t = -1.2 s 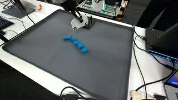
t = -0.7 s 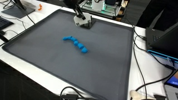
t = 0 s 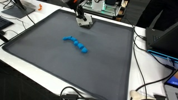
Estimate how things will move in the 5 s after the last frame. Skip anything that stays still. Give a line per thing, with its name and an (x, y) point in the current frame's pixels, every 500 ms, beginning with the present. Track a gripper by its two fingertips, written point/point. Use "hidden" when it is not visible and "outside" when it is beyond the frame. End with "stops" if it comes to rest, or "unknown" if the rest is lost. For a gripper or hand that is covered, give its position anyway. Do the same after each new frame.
gripper: (86, 20)/(86, 20) (87, 20)/(86, 20) (85, 20)/(85, 21) (85, 21)/(85, 22) (85, 22)/(85, 22) (85, 22)/(85, 22) (85, 22)/(85, 23) (85, 23)/(85, 23) (85, 23)/(85, 23) (87, 22)/(86, 24) (86, 19)/(83, 24)

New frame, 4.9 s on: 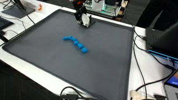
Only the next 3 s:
gripper: (86, 20)/(83, 24) (87, 19)/(83, 24) (88, 18)/(85, 23) (88, 15)/(85, 20) (82, 10)/(81, 15) (78, 3)/(81, 8) outside/(82, 4)

